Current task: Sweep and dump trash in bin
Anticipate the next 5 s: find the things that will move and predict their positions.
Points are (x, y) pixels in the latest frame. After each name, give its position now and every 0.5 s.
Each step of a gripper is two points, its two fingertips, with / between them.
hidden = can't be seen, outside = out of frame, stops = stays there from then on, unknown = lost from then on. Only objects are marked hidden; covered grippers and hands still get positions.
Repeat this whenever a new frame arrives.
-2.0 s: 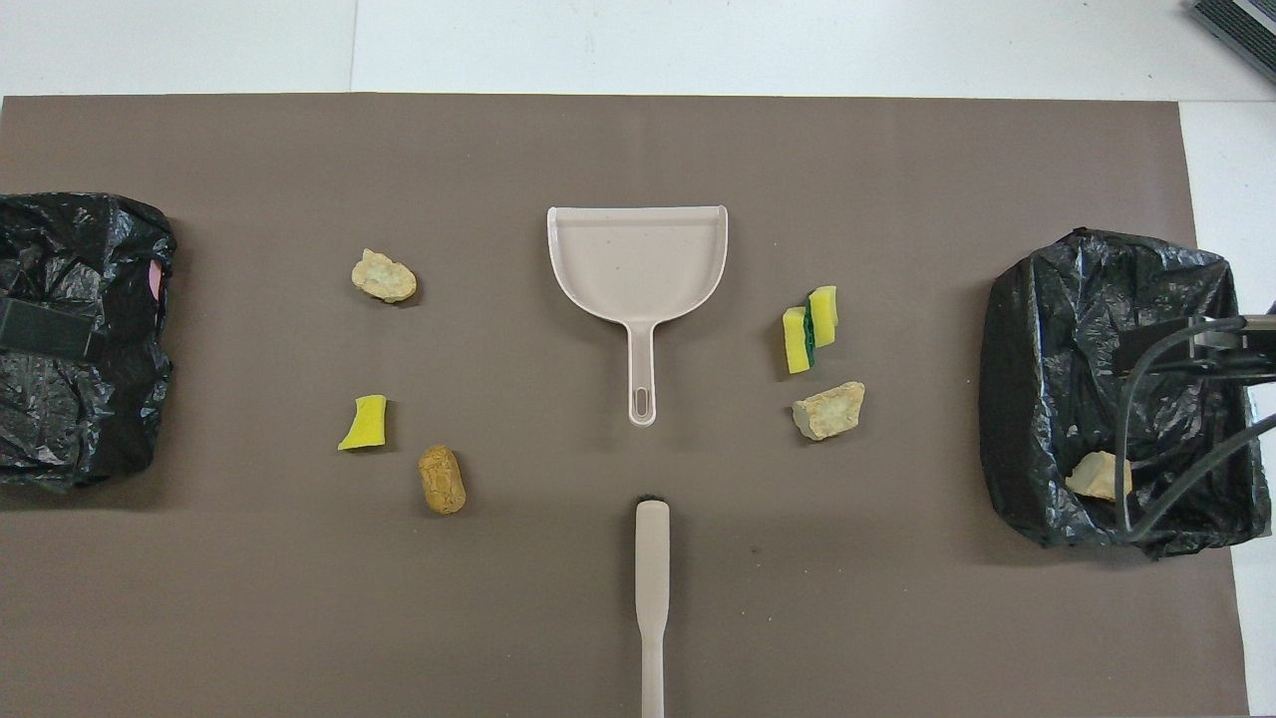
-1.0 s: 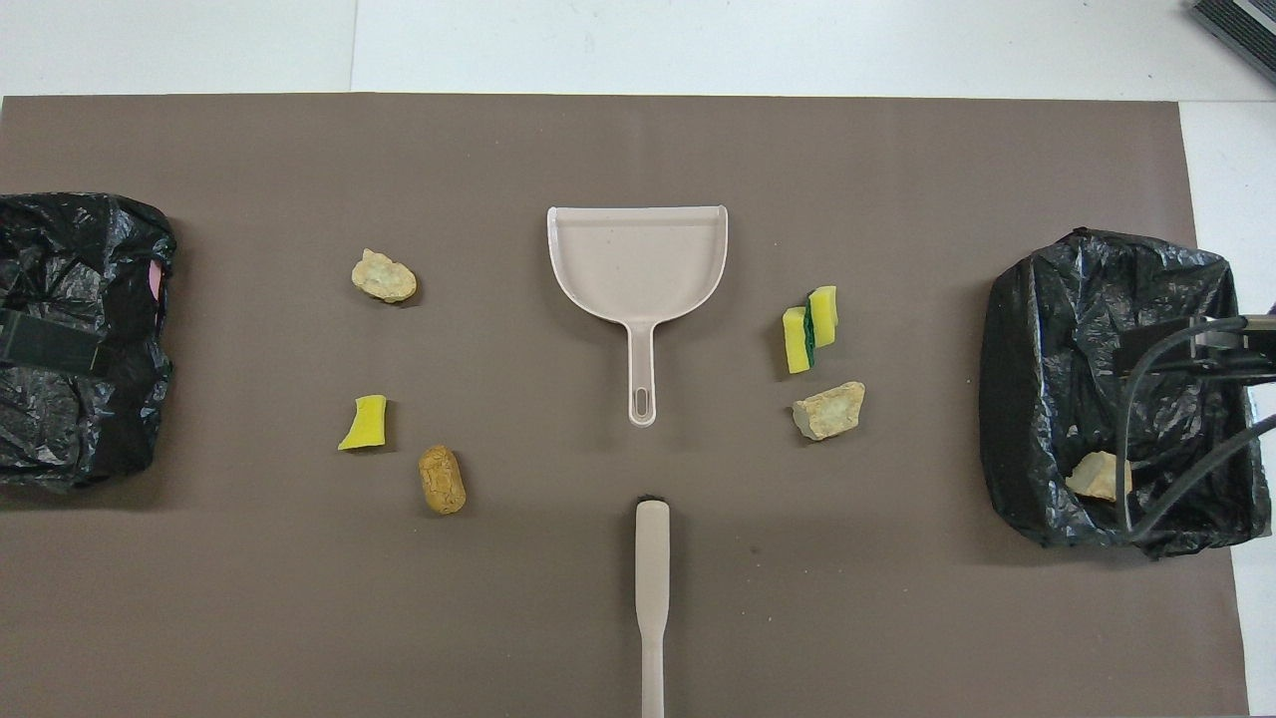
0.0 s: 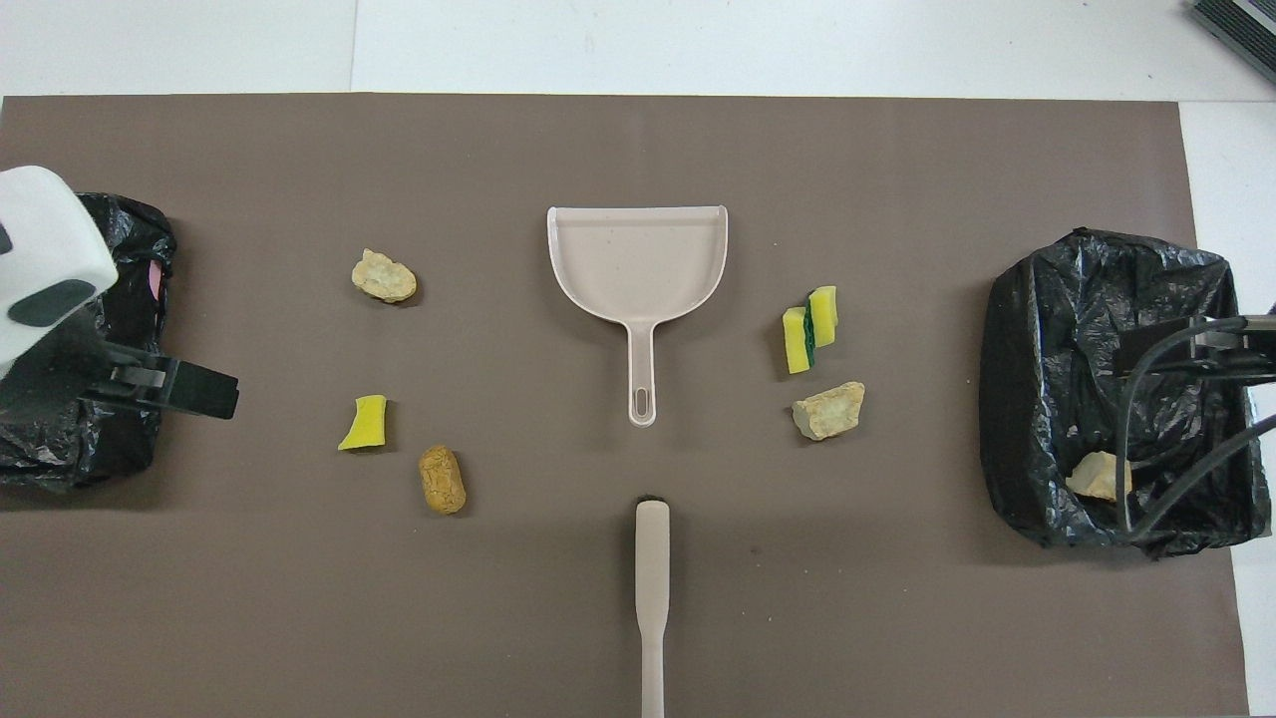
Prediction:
beige hand brush: (652, 614) (652, 614) (652, 614) (652, 614) (652, 614) (654, 615) (663, 617) (667, 617) (624, 589) (452, 476) (391, 449)
robot's left gripper: (294, 435)/(180, 416) (466, 504)/(363, 486) (586, 587)/(494, 565) (646, 645)/(566, 620) (673, 676)/(598, 647) (691, 707)/(617, 680) (671, 697)/(628, 681) (642, 663)/(621, 657) (568, 620)/(547, 614) (447, 547)/(422, 543) (348, 486)/(323, 484)
robot's right gripper: (1244, 368)/(1125, 361) (1244, 368)/(1125, 361) (1244, 368)/(1125, 361) (1244, 368)/(1125, 361) (1245, 368)/(1126, 361) (1258, 371)/(1139, 362) (1258, 376)/(1139, 367) (1241, 372)/(1122, 366) (1089, 352)/(987, 354) (864, 344)/(778, 340) (761, 373)/(682, 369)

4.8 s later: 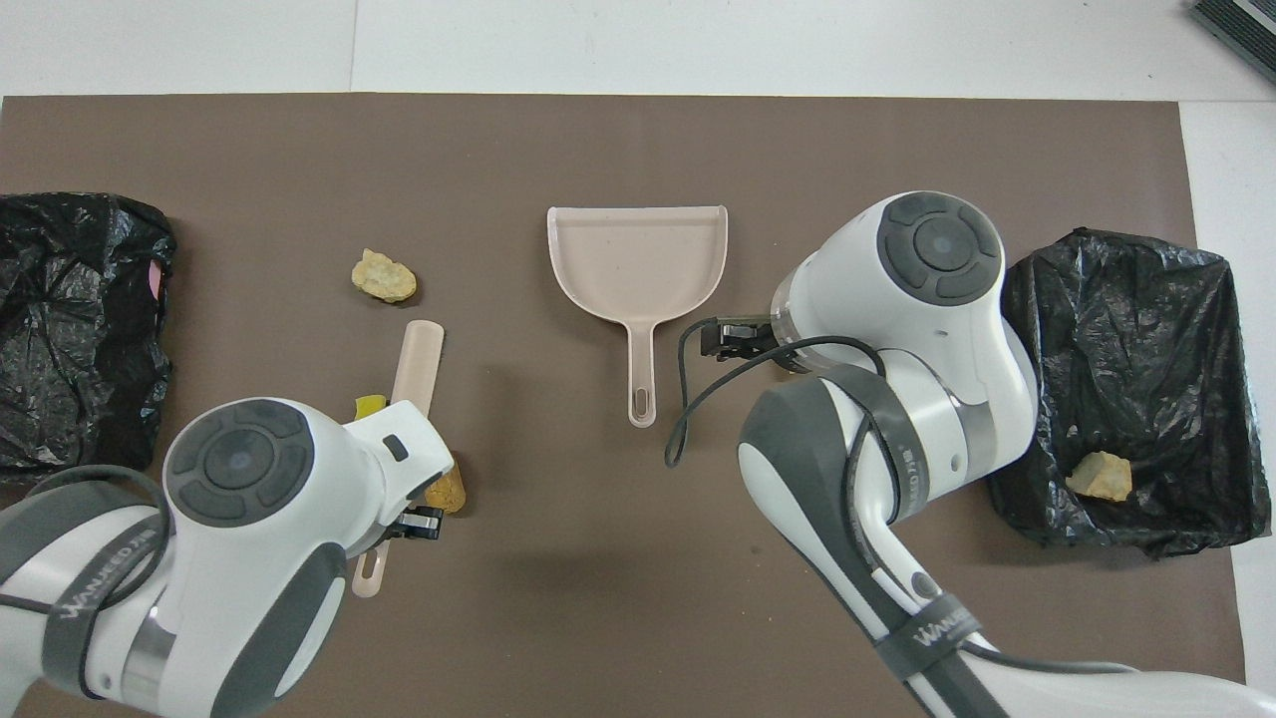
beige dustpan: (638, 283) (638, 283) (638, 283) (637, 282) (626, 270) (639, 277) (646, 369) (650, 432) (647, 442) (643, 459) (638, 467)
beige hand brush: (397, 453) (381, 443) (326, 302) (292, 249) (283, 249) (285, 272) (295, 341) (297, 397) (281, 429) (265, 470) (302, 521)
small striped croissant piece: (385, 277) (385, 277) (385, 277) (385, 277) (385, 277) (389, 287) (414, 323) (443, 348) (467, 351) stops
robot's left gripper: (388, 517)/(363, 514) (282, 437)/(258, 431) (255, 327)/(236, 314) (221, 284)/(211, 266) (219, 282)/(211, 263) (210, 342)/(203, 323) (238, 421)/(228, 403) (259, 477)/(244, 460) (251, 499)/(227, 494) (251, 568)/(226, 571) (343, 575)/(319, 582)
robot's right gripper: (797, 357)/(716, 353) (711, 381)/(634, 379) (681, 380)/(609, 378) (649, 373)/(625, 373) (672, 348)/(647, 355) (740, 429)/(716, 446) (776, 460)/(766, 487) (770, 440)/(767, 467) (769, 433)/(768, 460) (766, 463)/(764, 490) (746, 464)/(744, 491)

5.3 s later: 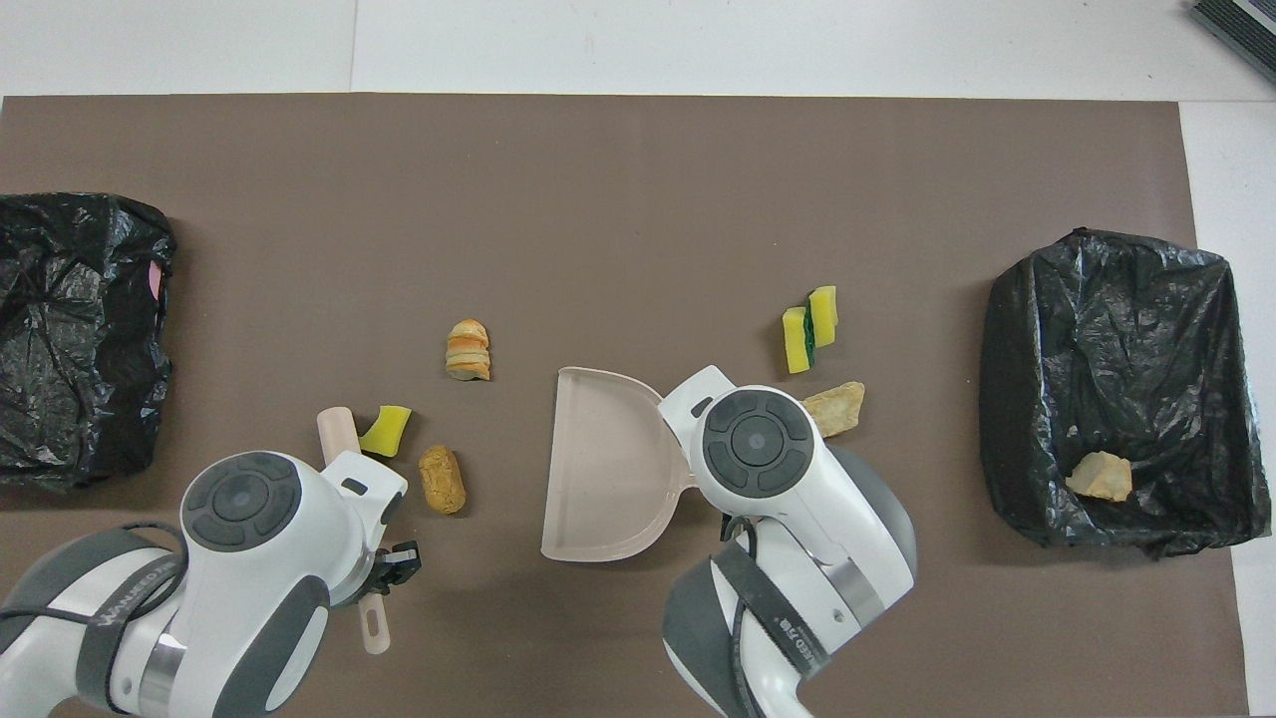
beige dustpan: (626, 467) (613, 465) (610, 465) (610, 465) (610, 462) (603, 460) (593, 456) stops
beige hand brush: (355, 525) (390, 525) (522, 531) (571, 539) (535, 498) (467, 417) (415, 362) (385, 353) (394, 410) (434, 449) (455, 469)
small striped croissant piece: (467, 351) (467, 351) (467, 351) (467, 351) (467, 351) (467, 351) (467, 351) (469, 353) (487, 372) (520, 421) (547, 449)
yellow sponge piece: (385, 429) (398, 419) (538, 412) (597, 417) (595, 408) (592, 400) stops
brown oblong nugget: (443, 479) (443, 479) (562, 466) (619, 465) (632, 469) (630, 471) (620, 467) (610, 463) stops
robot's left gripper: (404, 581)/(382, 589) (484, 572)/(463, 579) (570, 588)/(549, 592) (592, 593)/(570, 594) (534, 546)/(512, 546) (448, 476)/(428, 471) (374, 409)/(355, 400) (342, 417)/(325, 407) (366, 478)/(350, 465) (422, 529)/(407, 514) (431, 530)/(413, 518)
robot's right gripper: (728, 467)/(725, 493) (724, 465)/(721, 491) (723, 465)/(720, 491) (722, 465)/(719, 491) (721, 464)/(718, 490) (720, 475)/(714, 500) (698, 469)/(691, 494) stops

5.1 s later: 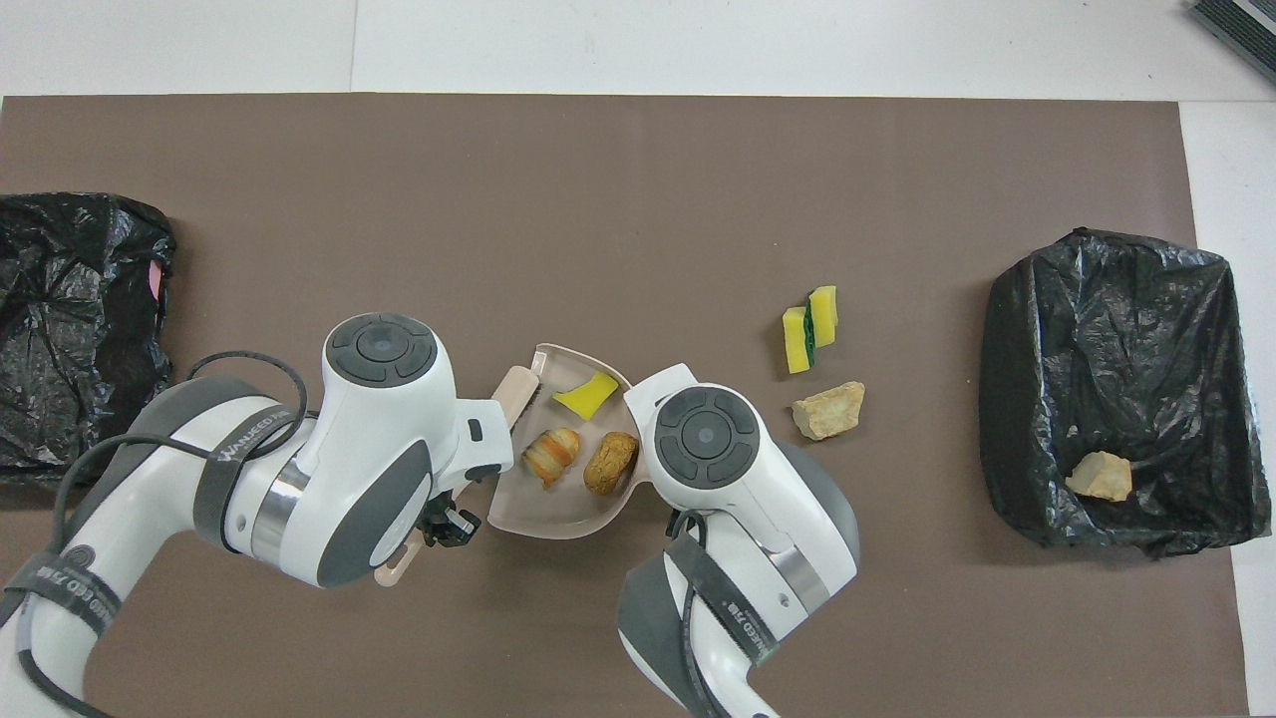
beige dustpan: (584, 453) (584, 453) (657, 427) (796, 389) (994, 381) (1168, 373) (1208, 381) (1265, 391) (1265, 381) (1267, 373) (1186, 350)
beige hand brush: (459, 473) (445, 471) (435, 471) (482, 513) (543, 579) (596, 636) (604, 641) (619, 647) stops
small striped croissant piece: (552, 455) (552, 455) (619, 432) (752, 396) (937, 390) (1101, 385) (1115, 395) (1122, 408) stops
yellow sponge piece: (586, 395) (586, 395) (661, 369) (799, 328) (989, 321) (1156, 315) (1192, 328) (1225, 347) (1190, 354) (1165, 356) (1174, 353)
brown oblong nugget: (610, 463) (610, 463) (685, 444) (825, 409) (1020, 402) (1192, 395) (1189, 407) (1168, 441) (1170, 476) stops
robot's left gripper: (430, 531)/(411, 520) (429, 532)/(405, 528) (437, 534)/(413, 533) (499, 578)/(476, 580) (587, 699)/(564, 701) (620, 716)/outside outside outside outside (652, 656)/(579, 657) (581, 507)/(504, 503)
robot's right gripper: (697, 468)/(690, 493) (699, 465)/(692, 490) (783, 450)/(775, 477) (941, 417)/(932, 446) (1161, 394)/(1151, 422) outside outside outside outside outside outside

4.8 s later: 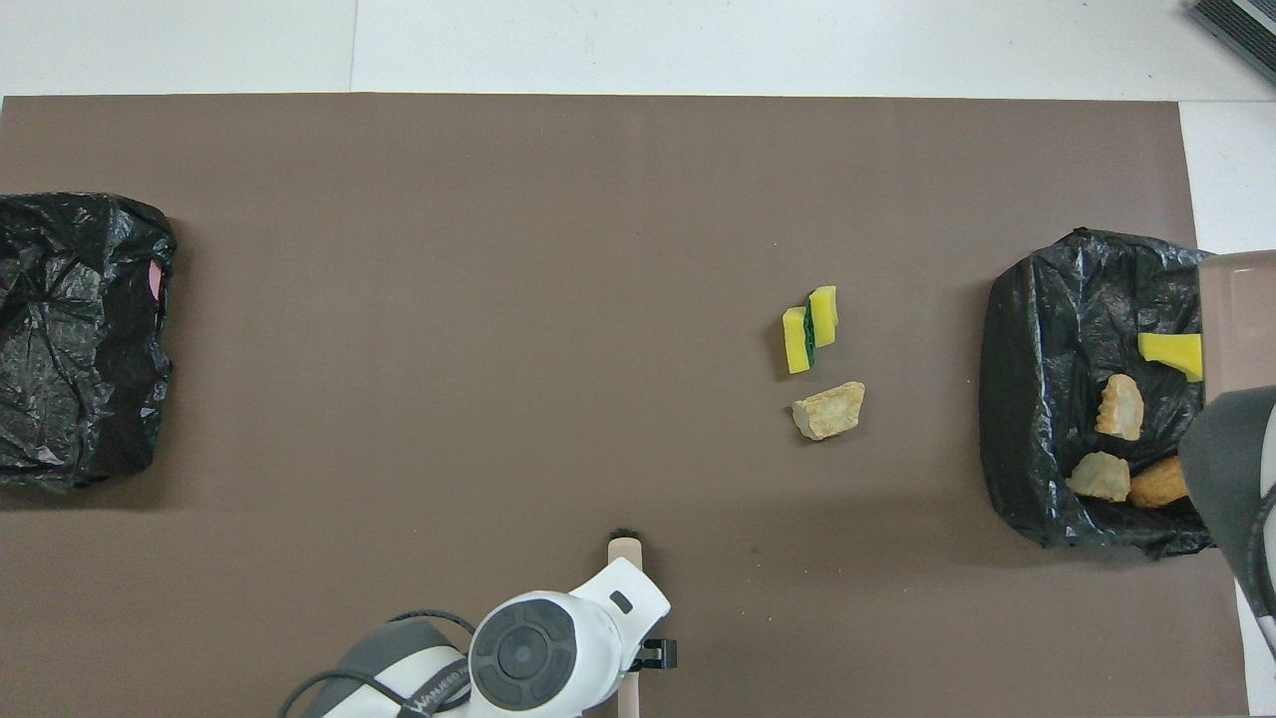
beige dustpan: (1274, 371) (1052, 319) (935, 283) (682, 279) (621, 292) (605, 296) stops
robot's left gripper: (619, 577)/(544, 575) (525, 434)/(445, 430) (355, 348)/(262, 340) (204, 327)/(92, 311) (152, 318)/(33, 302) (156, 334)/(37, 317) (126, 339)/(6, 326) (124, 335)/(4, 323) (245, 295)/(135, 272) (478, 308)/(392, 289) (587, 343)/(511, 326)
robot's right gripper: outside (1143, 421)/(1106, 438) (833, 387)/(800, 388) (671, 386)/(643, 383) (608, 394)/(583, 393) (617, 390)/(574, 387) (665, 378)/(588, 371) (692, 492)/(606, 488) (683, 652)/(599, 650) (675, 704)/(596, 701) outside

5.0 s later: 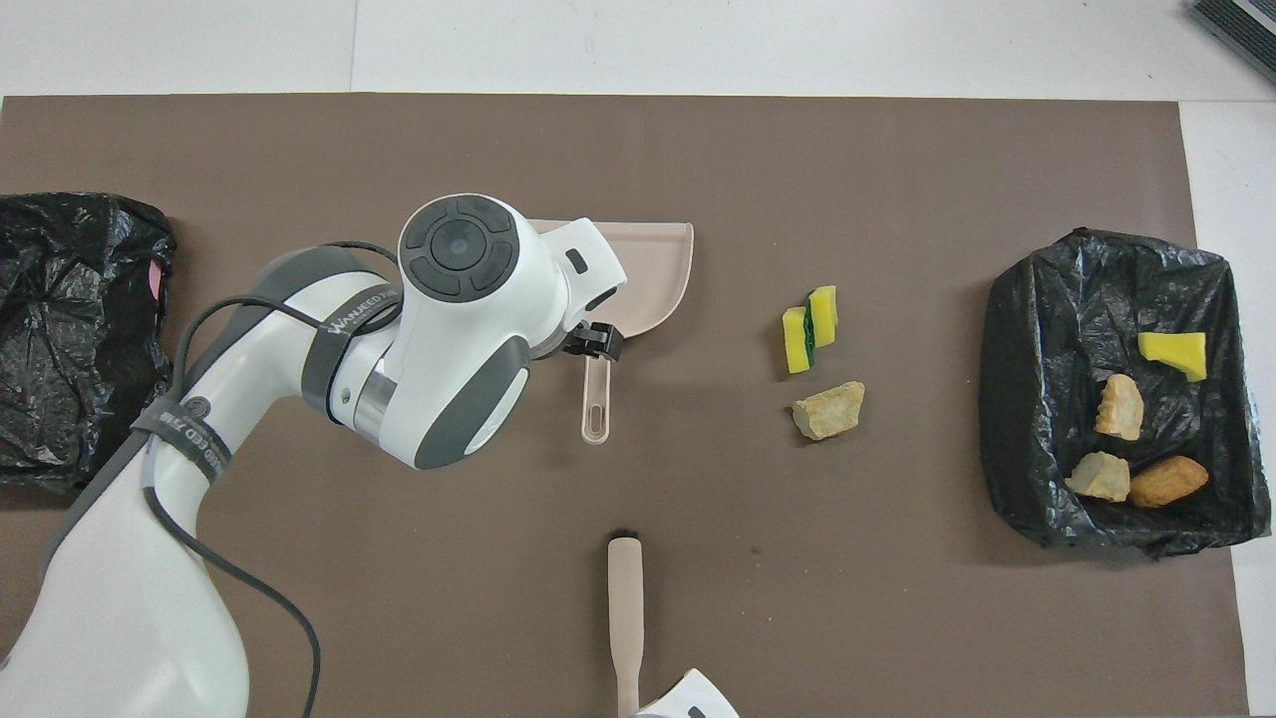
beige dustpan: (602, 297) (602, 297) (602, 297) (591, 290) (572, 278) (574, 292) (586, 316) (600, 345) (617, 394) (624, 415) (624, 417)
beige hand brush: (626, 642) (626, 642) (634, 642) (680, 612) (787, 564) (858, 494) (861, 425) (858, 370) (831, 367) (861, 373) (834, 427)
yellow-green sponge piece: (797, 339) (797, 339) (797, 339) (797, 339) (797, 339) (797, 339) (795, 339) (785, 340) (746, 342) (748, 342) (762, 341)
yellow-green sponge piece: (821, 315) (821, 315) (821, 315) (821, 315) (821, 315) (821, 315) (818, 315) (809, 314) (778, 311) (796, 301) (806, 292)
pale beige bread chunk: (829, 411) (829, 411) (829, 411) (829, 411) (829, 411) (829, 411) (829, 411) (829, 411) (829, 411) (829, 411) (789, 428)
robot's left gripper: (590, 344)/(514, 327) (614, 359)/(541, 345) (622, 375)/(563, 365) (593, 363)/(568, 359) (540, 357)/(516, 346) (518, 366)/(499, 348) (513, 375)/(500, 352) (531, 432)/(522, 408) (531, 455)/(523, 431) stops
robot's right gripper: outside outside outside (672, 716)/(649, 716) (817, 643)/(793, 643) (947, 524)/(922, 527) (914, 437)/(892, 441) (807, 455)/(786, 458) (895, 443)/(871, 443) (927, 487)/(903, 488) (863, 501)/(841, 503)

